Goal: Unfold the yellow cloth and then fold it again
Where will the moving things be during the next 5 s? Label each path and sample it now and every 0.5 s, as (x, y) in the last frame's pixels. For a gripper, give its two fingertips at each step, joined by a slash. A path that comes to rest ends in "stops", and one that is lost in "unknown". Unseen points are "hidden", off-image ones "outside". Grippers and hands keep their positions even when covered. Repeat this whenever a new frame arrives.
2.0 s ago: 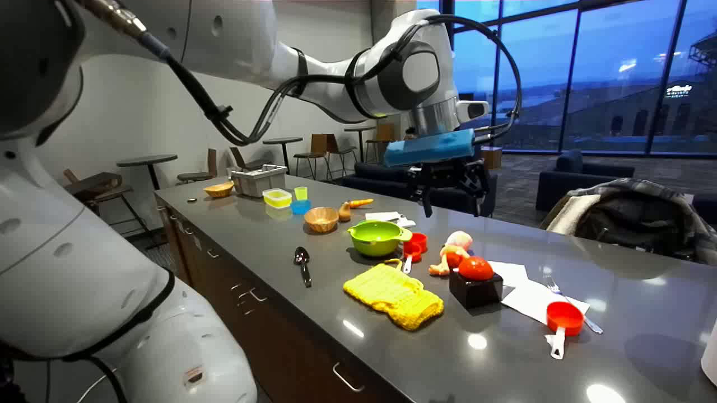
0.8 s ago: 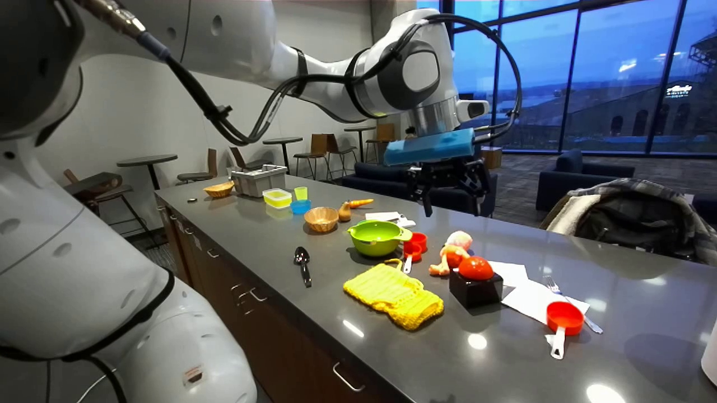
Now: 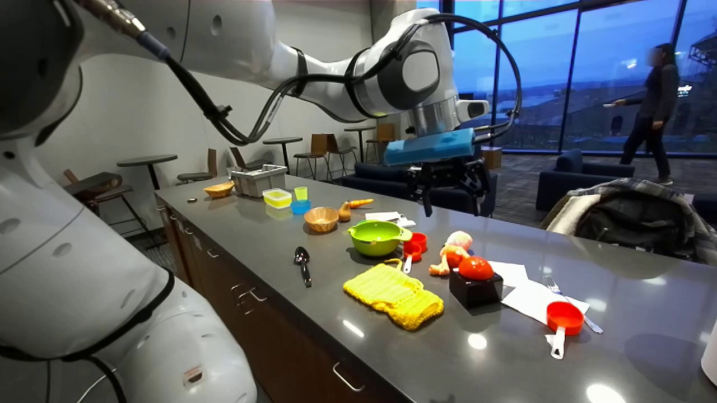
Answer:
gripper: (476, 214)/(432, 216) (476, 214)/(432, 216) (476, 214)/(432, 216) (476, 214)/(432, 216) (476, 214)/(432, 216) (476, 215)/(432, 216) (454, 236)/(416, 230) (436, 263)/(406, 253) (428, 296)/(401, 282) (427, 301)/(401, 287) (428, 311)/(400, 297)

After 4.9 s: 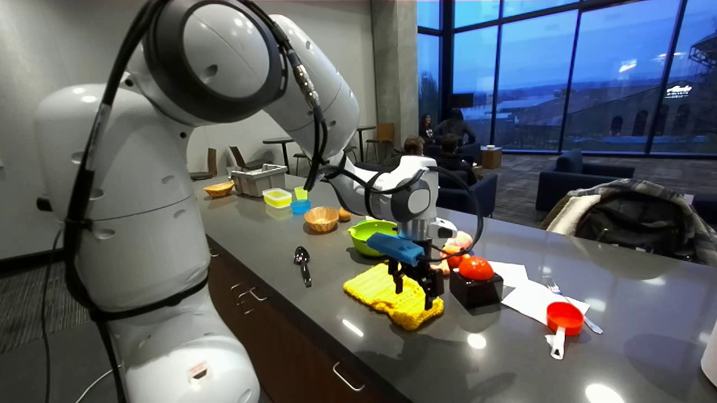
yellow knitted cloth: (393, 296) (393, 296) (393, 296) (394, 296) (395, 297) (395, 292) (393, 286) (391, 277) (386, 277) (380, 281) (379, 284)
gripper: (428, 308)/(400, 294) (430, 321)/(401, 305) (432, 331)/(403, 314) (431, 332)/(410, 319) (423, 326)/(419, 323) (418, 320)/(415, 318) (415, 289)/(412, 289) (398, 261)/(396, 261) (378, 258)/(376, 258) (364, 269)/(362, 269) (357, 283)/(355, 282)

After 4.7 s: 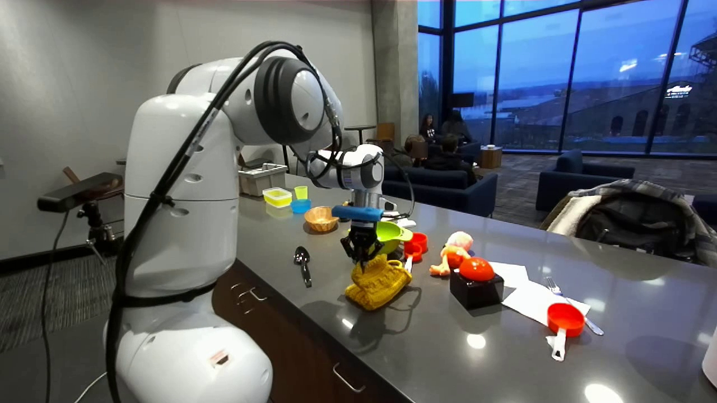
gripper: (361, 273)/(358, 273) (357, 289)/(354, 288) (360, 295)/(353, 293) (373, 288)/(351, 282) (383, 272)/(356, 267) (383, 280)/(357, 272) (387, 291)/(360, 282) (386, 289)/(359, 280) (370, 282)/(344, 274) (371, 281)/(344, 276) (371, 274)/(344, 270)

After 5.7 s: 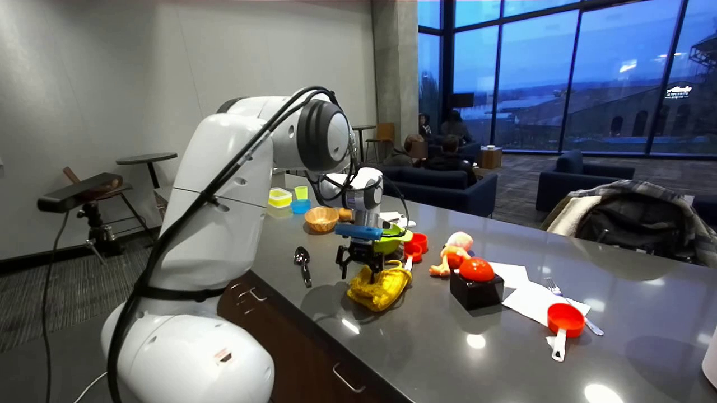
gripper: (371, 283)/(345, 278) (372, 288)/(347, 282) (369, 287)/(358, 284) (366, 286)/(363, 285) (366, 284)/(363, 283) (371, 274)/(368, 273) (378, 267)/(375, 266) (370, 275)/(367, 274) (364, 289)/(362, 287) (366, 293)/(359, 290) (377, 290)/(357, 283)

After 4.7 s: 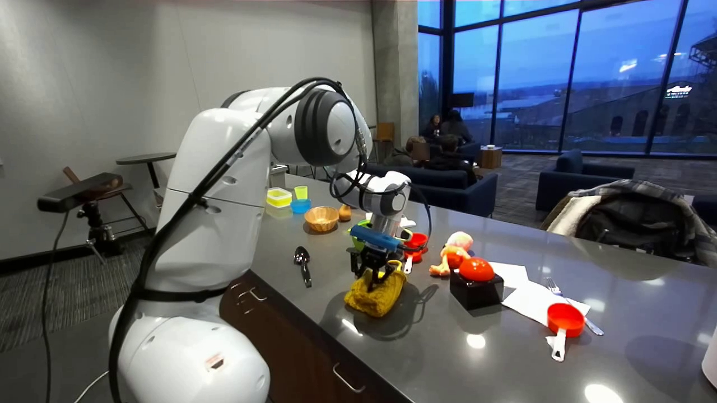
yellow knitted cloth: (376, 291) (379, 292) (379, 292) (379, 292) (379, 292) (379, 292) (379, 292) (379, 292) (377, 291) (379, 289) (397, 276)
gripper: (369, 293)/(358, 288) (382, 287)/(357, 279) (390, 274)/(363, 267) (386, 281)/(360, 272) (376, 302)/(352, 289) (373, 314)/(349, 299) (368, 317)/(351, 305) (361, 313)/(357, 311) (369, 311)/(366, 310) (379, 293)/(376, 292) (397, 265)/(393, 265)

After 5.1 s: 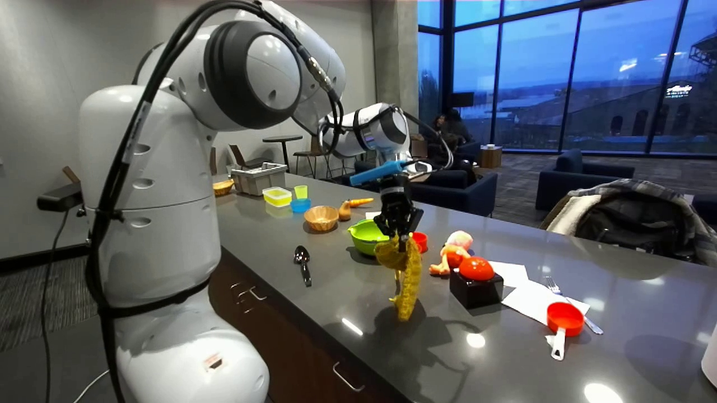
yellow knitted cloth: (403, 272) (405, 256) (397, 267) (388, 280) (377, 287) (367, 283) stops
gripper: (402, 253)/(399, 253) (401, 230)/(398, 231) (376, 259)/(373, 259) (356, 276)/(353, 275) (341, 274)/(339, 273) (335, 266)/(330, 265) (356, 266)/(337, 262) (379, 265)/(353, 257) (387, 278)/(362, 267) (389, 290)/(365, 278) (390, 299)/(366, 285)

